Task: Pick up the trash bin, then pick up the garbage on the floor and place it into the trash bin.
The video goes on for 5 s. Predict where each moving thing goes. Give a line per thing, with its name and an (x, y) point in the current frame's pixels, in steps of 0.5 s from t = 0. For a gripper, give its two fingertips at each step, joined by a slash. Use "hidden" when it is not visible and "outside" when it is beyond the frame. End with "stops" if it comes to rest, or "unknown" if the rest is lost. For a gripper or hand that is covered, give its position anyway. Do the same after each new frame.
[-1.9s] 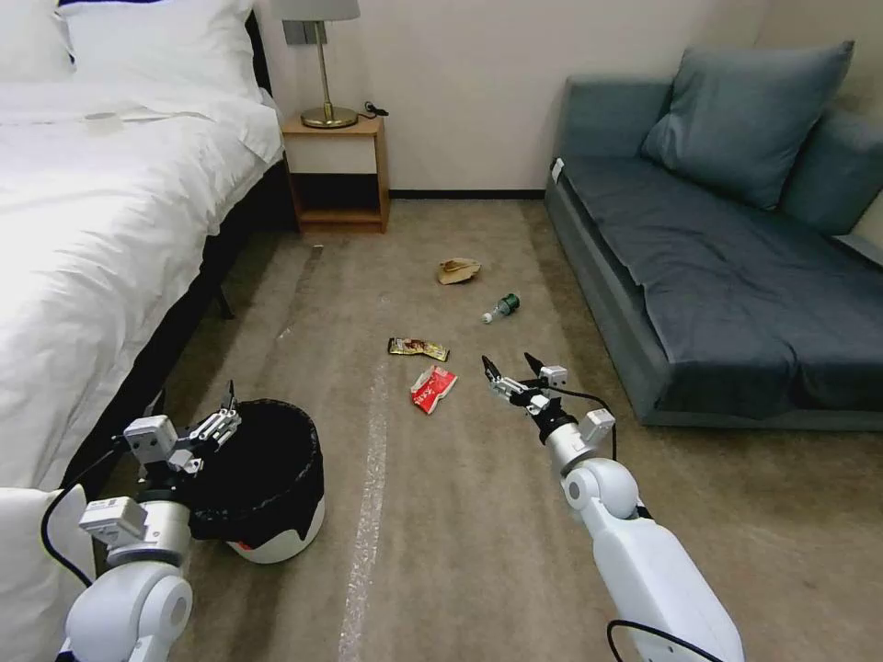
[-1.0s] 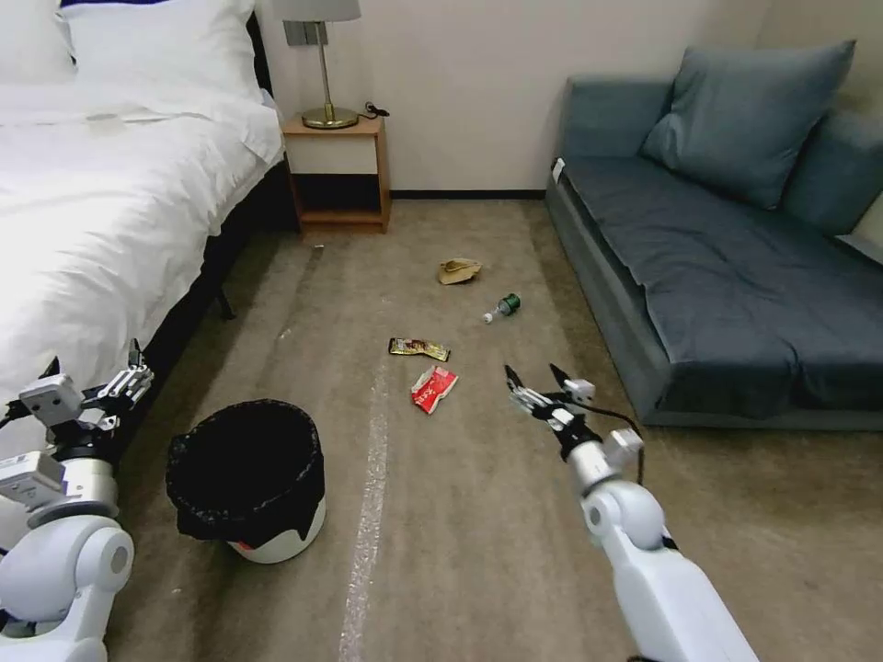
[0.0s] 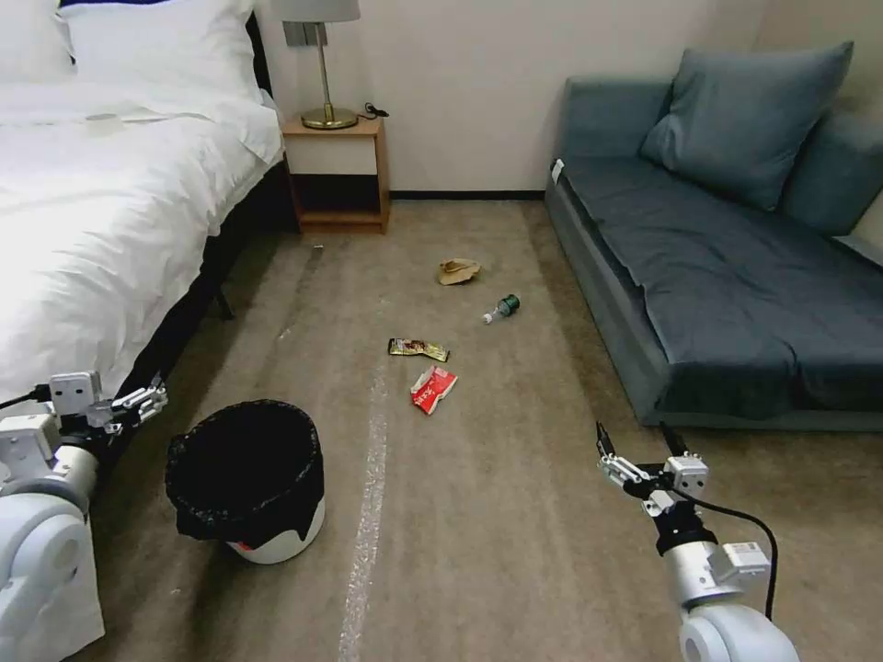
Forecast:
white trash bin with black liner: (248, 480) (248, 480) (248, 480) (248, 480) (248, 480) (257, 474) (251, 464) (234, 452) (218, 440) (215, 404) (211, 392)
robot's left gripper: (85, 387)/(164, 381) (93, 435)/(167, 426) (96, 439)/(165, 426) (167, 439)/(224, 429) (168, 454)/(223, 447) (195, 453)/(221, 450) (188, 458)/(203, 457) (168, 437)/(177, 437) (177, 388)/(180, 388) (163, 351)/(166, 352) (145, 352)/(148, 352)
robot's right gripper: (661, 426)/(599, 427) (655, 439)/(593, 444) (633, 438)/(571, 446) (625, 437)/(564, 445) (633, 431)/(573, 437) (643, 430)/(583, 434) (639, 424)/(579, 428) (646, 418)/(587, 420) (656, 409)/(600, 407) (657, 398)/(600, 399) (634, 404)/(580, 410)

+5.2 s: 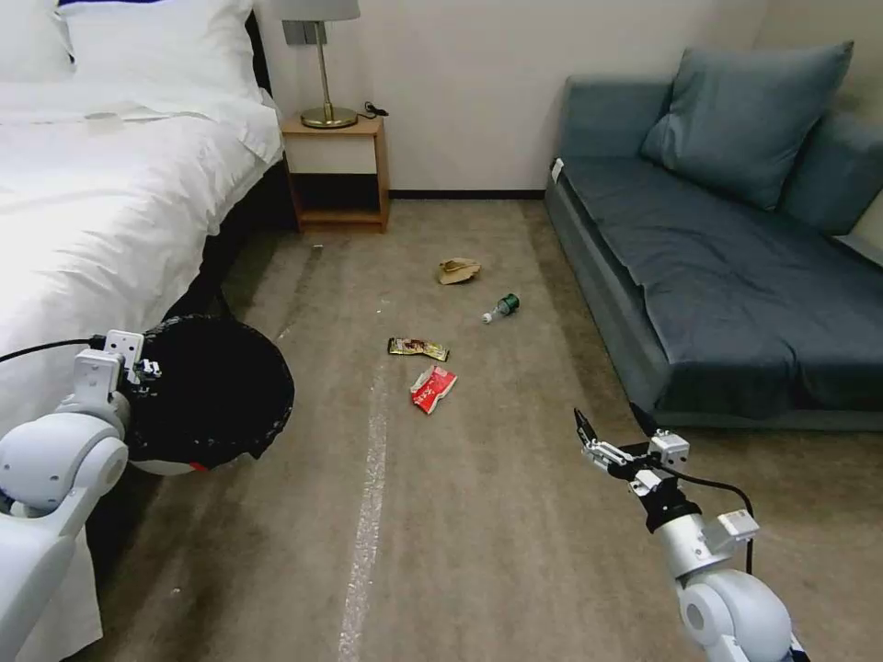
white trash bin with black liner: (210, 394) (217, 397) (225, 399) (220, 398) (216, 397) (212, 396) (209, 394) (208, 390) (212, 401) (219, 422) (224, 427)
red and white snack bag: (433, 389) (432, 408) (430, 428) (432, 455) (434, 488) (435, 525) (436, 557) (435, 562) stops
gold and brown wrapper: (418, 349) (417, 365) (415, 381) (415, 402) (415, 427) (416, 454) (417, 478) stops
plastic bottle with green label: (502, 308) (504, 321) (505, 334) (510, 352) (515, 371) (522, 392) (527, 411) stops
robot's left gripper: (145, 353)/(148, 354) (156, 353)/(159, 354) (168, 356)/(171, 356) (165, 352)/(168, 353) (159, 351)/(162, 352) (154, 351)/(157, 352) (152, 351)/(155, 351) (141, 343)/(144, 344) (156, 362)/(158, 362) (165, 385)/(168, 385) (171, 388)/(174, 388)
robot's right gripper: (630, 407)/(577, 414) (627, 407)/(575, 414) (622, 408)/(571, 415) (613, 412)/(563, 418) (608, 414)/(558, 420) (602, 417)/(552, 423) (597, 420)/(548, 426) (550, 436)/(506, 448) (460, 474)/(427, 502) (444, 513)/(416, 547) (449, 524)/(421, 560)

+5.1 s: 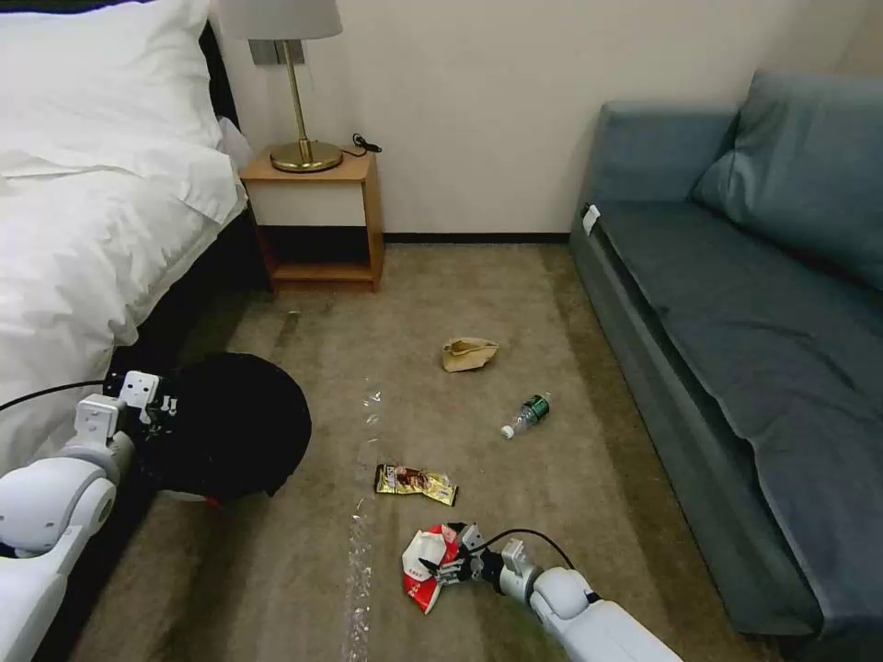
white trash bin with black liner: (225, 428) (230, 428) (233, 427) (232, 426) (232, 423) (246, 422) (289, 414) (297, 411) (286, 412) (268, 411) (256, 411)
red and white snack bag: (432, 565) (426, 569) (422, 572) (419, 571) (418, 563) (417, 508) (396, 387) (342, 383) (306, 418) (293, 432) (284, 440)
robot's left gripper: (174, 388)/(176, 388) (180, 389)/(183, 390) (180, 388)/(183, 389) (179, 387)/(182, 388) (178, 387)/(181, 387) (188, 388)/(191, 389) (245, 382)/(248, 383) (255, 374)/(257, 375) (240, 382)/(243, 382) (222, 381)/(225, 381) (206, 380)/(209, 380)
robot's right gripper: (451, 527)/(422, 561) (452, 541)/(431, 566) (438, 549)/(433, 555) (434, 550)/(434, 550) (435, 540)/(435, 540) (435, 498)/(435, 498) (426, 362)/(426, 363) (344, 365)/(343, 366) (326, 375)/(310, 385) (412, 378)/(379, 399) (442, 437)/(411, 463)

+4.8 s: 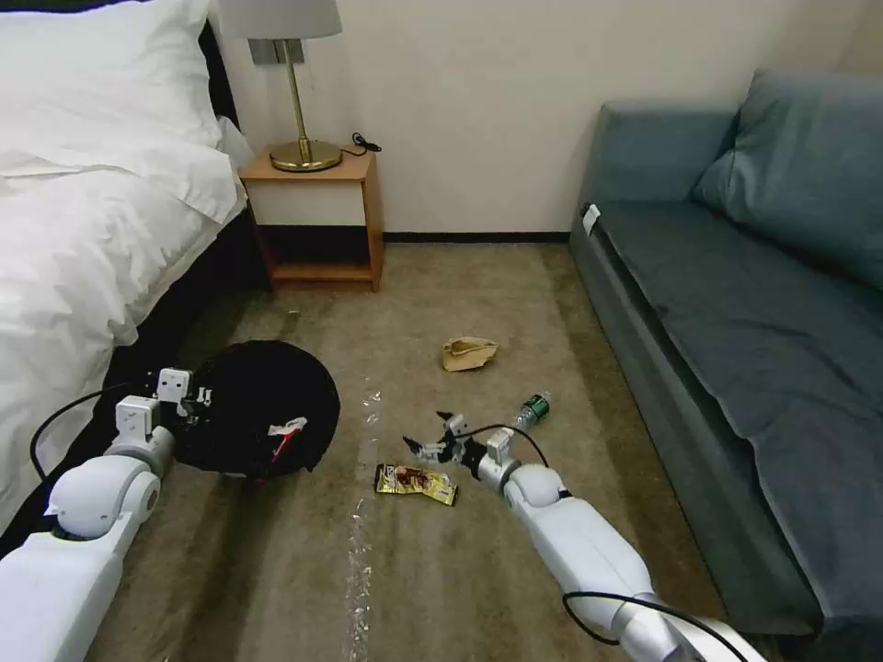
white trash bin with black liner: (258, 411) (255, 411) (262, 411) (268, 411) (271, 411) (273, 411) (273, 411) (273, 410) (280, 405) (306, 403) (310, 404)
red and white snack bag: (286, 440) (284, 440) (290, 440) (296, 440) (298, 440) (301, 440) (301, 439) (300, 439) (310, 433) (334, 428) (337, 429)
gold and brown wrapper: (415, 483) (415, 483) (415, 483) (414, 482) (408, 480) (403, 477) (411, 464) (405, 417) (338, 341) (299, 401) (294, 405)
robot's left gripper: (208, 378)/(211, 379) (205, 380)/(207, 380) (213, 379)/(216, 379) (221, 378)/(223, 378) (225, 378)/(228, 378) (226, 379)/(229, 380) (224, 380)/(227, 381) (225, 378)/(228, 378) (238, 372)/(240, 373) (261, 369)/(263, 370) (264, 370)/(266, 371)
robot's right gripper: (438, 418)/(406, 443) (444, 461)/(413, 488) (439, 469)/(409, 495) (441, 471)/(410, 495) (446, 482)/(417, 505) (433, 490)/(419, 501) (427, 497)/(427, 497) (436, 437)/(436, 437) (344, 380)/(344, 380) (319, 434)/(316, 437) (329, 420)/(306, 443)

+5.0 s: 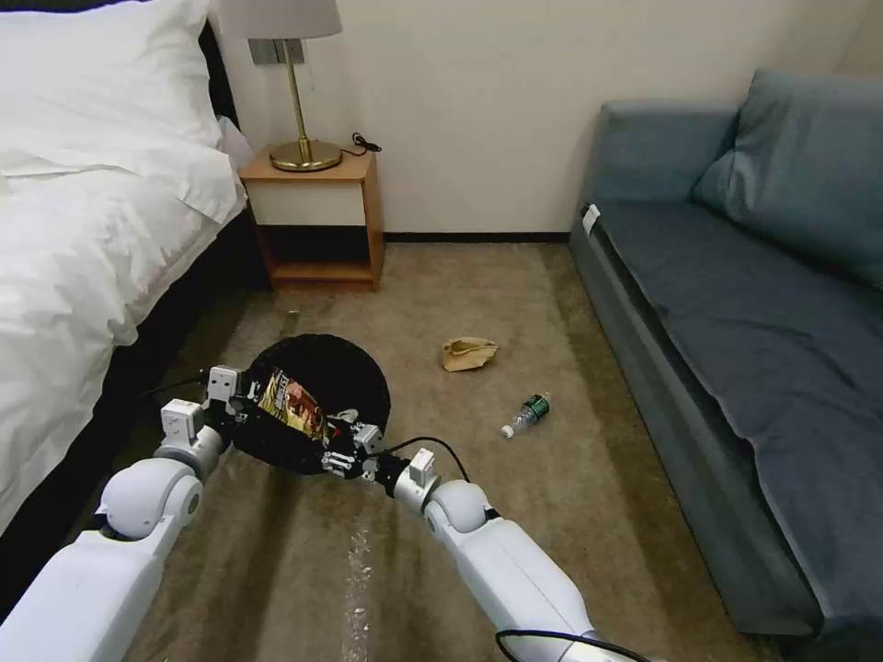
white trash bin with black liner: (310, 404) (299, 408) (283, 394) (276, 383) (270, 378) (269, 378) (271, 379) (271, 380) (271, 380) (272, 383) (276, 389)
red and white snack bag: (337, 429) (330, 429) (312, 417) (305, 406) (299, 402) (298, 401) (300, 401) (300, 402) (300, 402) (301, 405) (304, 411)
gold and brown wrapper: (294, 405) (294, 419) (277, 410) (270, 398) (266, 395) (265, 394) (267, 395) (267, 396) (266, 397) (266, 400) (270, 406)
plastic bottle with green label: (527, 415) (527, 415) (527, 415) (527, 415) (527, 415) (530, 433) (535, 454) (540, 476) (544, 498) (549, 514) (554, 521)
robot's left gripper: (264, 370)/(266, 371) (251, 376)/(254, 376) (231, 365)/(234, 365) (223, 355)/(225, 356) (215, 352)/(218, 353) (216, 351)/(218, 351) (217, 353)/(220, 353) (219, 353)/(221, 353) (221, 356)/(223, 356) (215, 357)/(218, 357) (224, 365)/(227, 365)
robot's right gripper: (329, 420)/(306, 443) (328, 384)/(285, 419) (461, 354)/(416, 365) (547, 405)/(505, 407) (551, 420)/(510, 422) (548, 423)/(507, 425) (544, 423)/(504, 426) (545, 426)/(505, 429) (547, 430)/(506, 434) (558, 461)/(516, 464) (555, 483)/(512, 485)

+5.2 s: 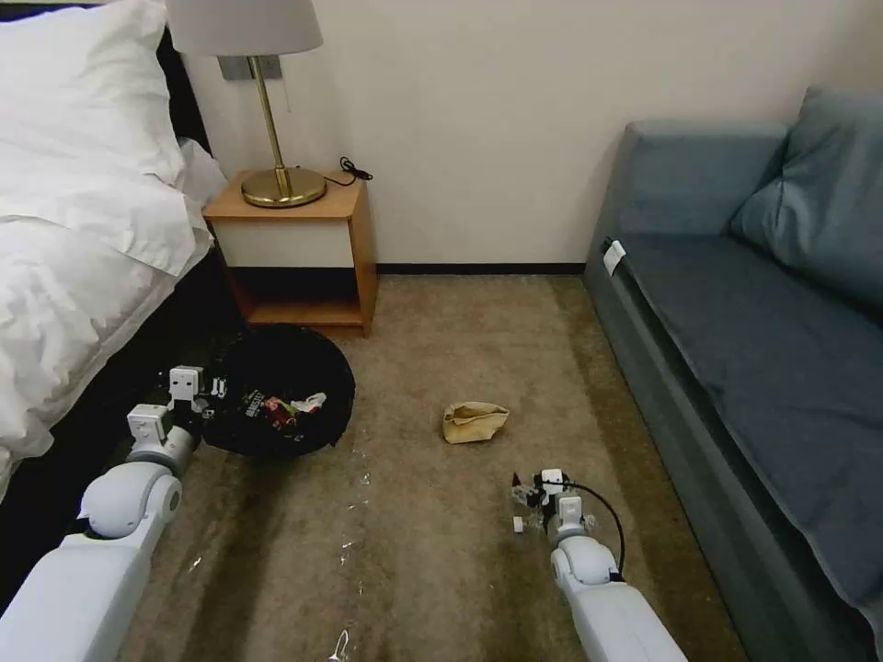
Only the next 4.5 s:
white trash bin with black liner: (277, 392) (266, 392) (276, 397) (283, 402) (287, 404) (290, 403) (295, 403) (305, 404) (325, 408) (328, 407)
red and white snack bag: (305, 414) (294, 412) (304, 417) (309, 422) (313, 423) (317, 422) (323, 421) (333, 422) (351, 427) (355, 425)
gold and brown wrapper: (272, 408) (259, 407) (269, 413) (276, 419) (280, 420) (284, 420) (290, 419) (301, 419) (321, 423) (325, 422)
plastic bottle with green label: (556, 524) (559, 525) (556, 525) (556, 525) (545, 528) (527, 531) (509, 515) (489, 474) (453, 397) (396, 375)
robot's left gripper: (224, 365)/(226, 365) (210, 365)/(213, 365) (226, 371)/(228, 371) (225, 378)/(228, 378) (241, 377)/(243, 377) (238, 378)/(241, 378) (241, 375)/(243, 375) (251, 376)/(253, 376) (281, 381)/(283, 381) (283, 378)/(285, 379)
robot's right gripper: (559, 471)/(516, 474) (607, 478)/(562, 492) (585, 519)/(549, 550) (562, 518)/(530, 549) (564, 520)/(532, 548) (533, 522)/(507, 544) (507, 514)/(495, 523) (491, 482)/(483, 487) (445, 375)/(437, 379) (384, 355)/(376, 361)

